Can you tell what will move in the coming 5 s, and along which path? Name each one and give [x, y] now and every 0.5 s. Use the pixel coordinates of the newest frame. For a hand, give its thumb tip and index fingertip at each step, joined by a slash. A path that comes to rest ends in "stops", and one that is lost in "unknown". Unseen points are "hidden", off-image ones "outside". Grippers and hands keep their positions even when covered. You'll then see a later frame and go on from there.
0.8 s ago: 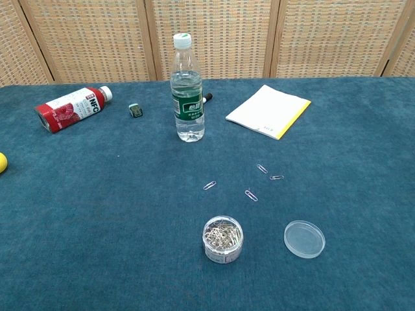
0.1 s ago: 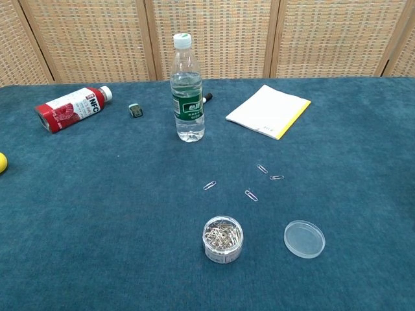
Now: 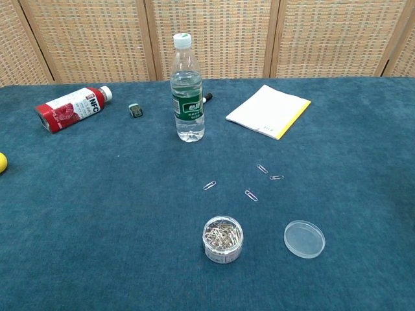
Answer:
silver paper clip: [277, 178] [277, 178] [277, 178] [277, 178] [277, 178] [277, 178] [278, 178] [274, 173] [254, 178] [226, 209] [217, 222]
silver paper clip: [262, 168] [262, 168] [262, 168] [262, 168] [262, 169] [263, 169] [269, 170] [272, 172] hidden hidden hidden
silver robot hand: outside outside [306, 161]/[295, 149] [282, 170]/[275, 162] [275, 180]/[269, 172] [277, 182]/[271, 175] [282, 181]/[278, 176] [276, 175]/[275, 171] [256, 179]/[255, 175] [230, 208]/[228, 205] [221, 221]/[219, 217]

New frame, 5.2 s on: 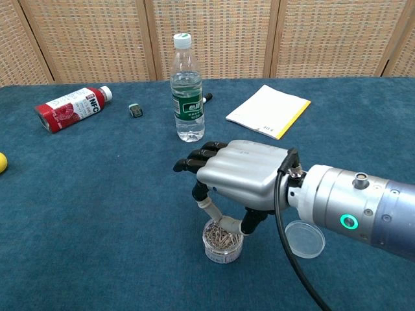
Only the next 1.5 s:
silver paper clip: [218, 223] [221, 229] stops
silver robot hand: [222, 222]/[220, 218] [226, 215]/[212, 206] outside outside

